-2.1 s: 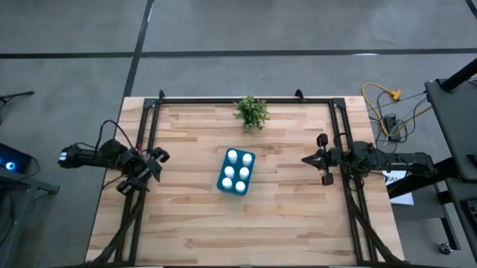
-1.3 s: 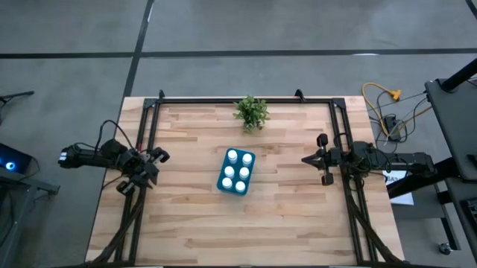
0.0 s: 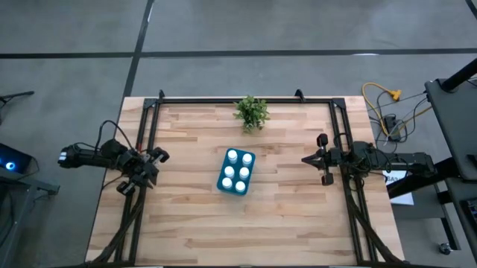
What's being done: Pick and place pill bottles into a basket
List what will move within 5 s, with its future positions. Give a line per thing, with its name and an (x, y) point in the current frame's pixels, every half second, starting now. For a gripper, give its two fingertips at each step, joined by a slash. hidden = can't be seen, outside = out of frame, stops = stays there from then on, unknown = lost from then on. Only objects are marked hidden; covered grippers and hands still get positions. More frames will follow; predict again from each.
robot's left gripper: (156, 186)/(155, 188) (156, 186)/(155, 187) (156, 185)/(156, 186) (158, 182)/(157, 182) (158, 182)/(157, 183) (158, 183)/(156, 185) (162, 179)/(154, 188) (168, 178)/(154, 192) (167, 178)/(155, 192) (162, 180)/(160, 184) (182, 165)/(182, 166)

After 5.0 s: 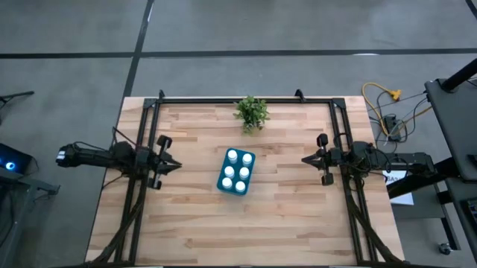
robot's left gripper: (182, 165)/(182, 166) (189, 163)/(189, 164) (192, 166)/(192, 166) (195, 171)/(195, 171) (196, 171)/(196, 171) (196, 172)/(196, 172) (197, 173)/(197, 173) (198, 174)/(198, 175) (198, 176)/(198, 176) stops

